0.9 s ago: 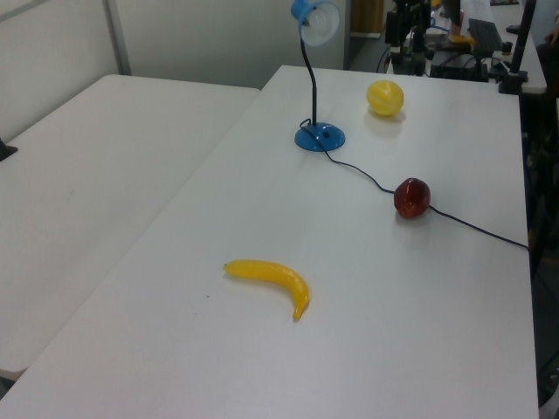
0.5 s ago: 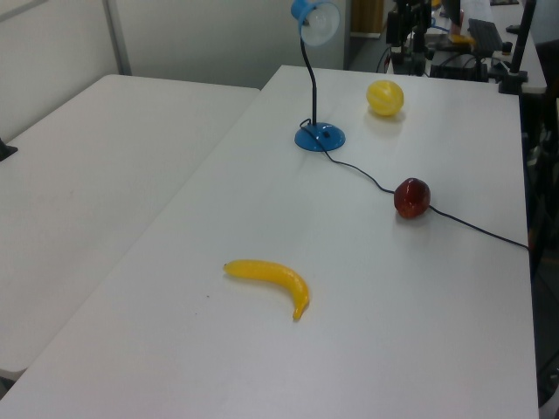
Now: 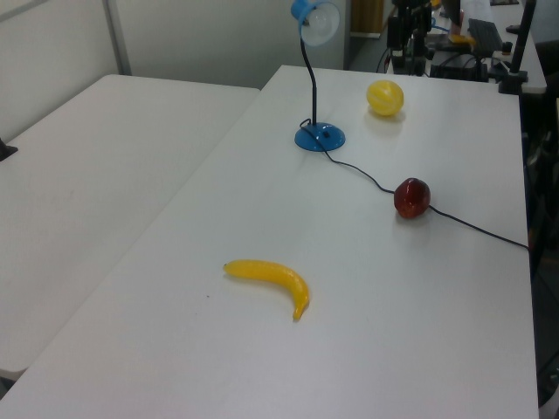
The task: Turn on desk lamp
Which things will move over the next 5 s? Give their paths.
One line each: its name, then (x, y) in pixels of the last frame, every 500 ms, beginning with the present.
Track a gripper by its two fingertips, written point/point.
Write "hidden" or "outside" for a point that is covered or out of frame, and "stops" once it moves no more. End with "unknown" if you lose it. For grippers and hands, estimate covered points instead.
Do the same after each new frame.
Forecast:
gripper: (418, 56)/(400, 67) (409, 66)/(405, 69) (391, 66)/(390, 66) (372, 77)/(372, 77) (353, 99)/(353, 99) (342, 117)/(341, 117) (329, 119)/(328, 119) (326, 125)/(325, 125) (325, 126)/(325, 126) (326, 130)/(326, 130) (323, 130)/(323, 130)

